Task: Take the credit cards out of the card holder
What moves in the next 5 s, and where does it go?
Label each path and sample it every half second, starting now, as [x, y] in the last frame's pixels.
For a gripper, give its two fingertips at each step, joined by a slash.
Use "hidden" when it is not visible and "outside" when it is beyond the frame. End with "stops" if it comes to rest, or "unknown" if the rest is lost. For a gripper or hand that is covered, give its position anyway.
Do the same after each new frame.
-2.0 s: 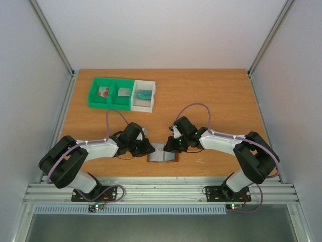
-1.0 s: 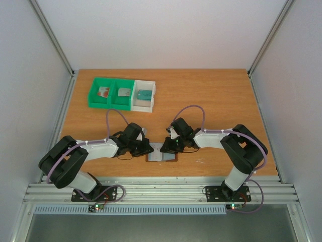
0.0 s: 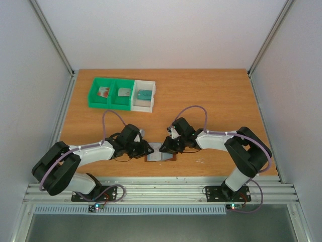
white patterned card: [154, 152] [155, 152] [157, 152] [158, 152] [161, 151] [166, 149] [162, 142] [160, 140] [158, 146] [157, 156] [156, 160]
robot's left gripper: [149, 153]/[154, 151] [151, 153]/[151, 153] [151, 153]/[151, 153] [151, 153]/[151, 153] [151, 153]/[151, 153] [150, 151]/[152, 150] [154, 139]/[158, 137] [158, 136]/[158, 136] [159, 146]/[159, 146] [157, 154]/[157, 154] [156, 158]/[156, 158]
robot's right gripper: [159, 150]/[161, 149] [160, 152]/[160, 152] [162, 151]/[163, 151] [162, 151]/[162, 151] [165, 149]/[165, 149] [170, 147]/[170, 147] [165, 140]/[165, 140] [165, 142]/[165, 142] [176, 142]/[178, 137] [169, 150]/[171, 145] [161, 152]/[162, 147]

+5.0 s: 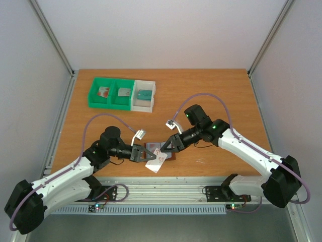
white patterned card: [156, 160] [157, 161] [157, 159] [154, 146] [154, 132] [156, 128] [157, 128] [159, 128] [154, 122] [146, 112] [140, 105]
robot's left gripper: [156, 157]/[156, 157] [157, 157]/[157, 157] [155, 149]/[158, 150] [148, 142]/[153, 140] [146, 137]/[148, 134] [147, 134]/[148, 130] [150, 132]/[151, 130] [151, 130]/[151, 130] [146, 127]/[146, 127] [140, 119]/[140, 119] [132, 103]/[132, 103]
robot's right gripper: [162, 151]/[163, 147] [159, 153]/[159, 150] [159, 150]/[159, 150] [157, 138]/[157, 138] [158, 126]/[158, 126] [163, 123]/[163, 123] [165, 123]/[165, 123] [165, 124]/[166, 124] [170, 133]/[181, 129] [176, 143]/[187, 137] [179, 146]/[190, 138]

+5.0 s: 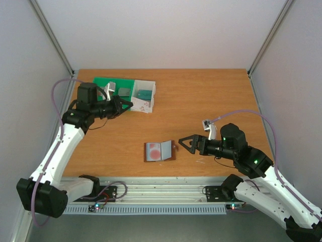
white patterned card: [140, 105] [129, 98] [122, 90] stops
robot's left gripper: [133, 104]/[133, 104] [126, 103]/[126, 103] [118, 90]/[118, 90] [118, 90]/[118, 90] [119, 88]/[119, 88] [119, 86]/[119, 86] [119, 86]/[121, 85] [117, 84]/[123, 80] [122, 89]/[128, 84] [134, 121]/[141, 119] [141, 142]/[146, 140]
robot's right gripper: [178, 146]/[189, 138] [180, 146]/[191, 138] [183, 147]/[196, 138] [179, 143]/[194, 135] [176, 142]/[191, 134] [175, 141]/[191, 134] [175, 140]/[190, 133] [175, 139]/[191, 132] [173, 136]/[189, 129] [173, 140]/[180, 137] [164, 145]/[166, 143]

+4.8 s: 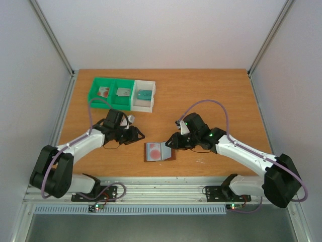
robot's left gripper: [140, 139]/[145, 137] [145, 145]/[150, 144] [145, 147]/[149, 146] [147, 142]/[151, 140] [147, 146]/[152, 143] [152, 147]/[155, 144] [149, 144]/[154, 142] [147, 147]/[153, 145] [149, 146]/[154, 144] [150, 148]/[155, 145] [151, 149]/[155, 147]
robot's right gripper: [165, 144]/[168, 143] [161, 146]/[163, 145] [159, 147]/[161, 146] [160, 147]/[162, 146] [160, 149]/[161, 148] stops

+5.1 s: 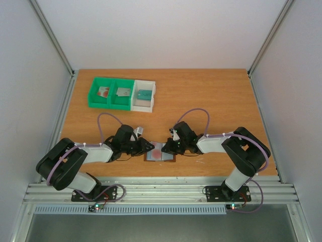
red card with black stripe: [156, 151] [157, 151] [161, 152] [164, 152] [167, 152] [168, 152] [167, 152] [167, 152] [166, 152] stops
robot's left gripper: [153, 148]/[154, 147] [155, 149]/[157, 148] [161, 148]/[164, 147] [164, 146]/[168, 144] [161, 148]/[166, 146] [159, 149]/[163, 147] [158, 151]/[162, 149] [161, 150]/[164, 149] [163, 149]/[163, 149] [162, 149]/[162, 149] [160, 149]/[160, 149]
robot's right gripper: [161, 149]/[161, 149] [161, 149]/[162, 149] [162, 150]/[164, 150] [168, 148]/[170, 147] [173, 148]/[176, 147] [170, 149]/[172, 148] [170, 152]/[172, 151] stops

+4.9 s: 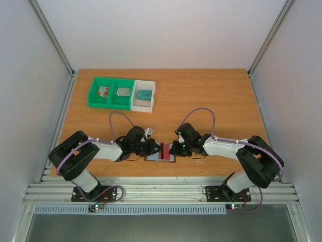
red card with black stripe: [165, 151] [159, 151] [153, 150] [150, 147] [146, 144] [144, 141] [143, 140] [143, 141] [144, 142] [147, 141] [146, 138]
robot's left gripper: [162, 149]/[162, 149] [156, 148]/[156, 148] [150, 147]/[150, 147] [146, 144]/[146, 144] [141, 141]/[141, 141] [139, 139]/[139, 139] [138, 138]/[138, 138] [138, 138]/[138, 138] [139, 140]/[139, 140] [135, 140]/[138, 135] [127, 133]/[133, 131]
robot's right gripper: [169, 151]/[171, 151] [169, 151]/[170, 150] [169, 151]/[170, 150] [166, 141]/[167, 140] [156, 149]/[156, 145] [151, 152]/[151, 142] [146, 152]/[145, 144] [144, 148]/[144, 143] [143, 147]/[143, 146] [145, 145]/[145, 145] [150, 142]/[150, 142]

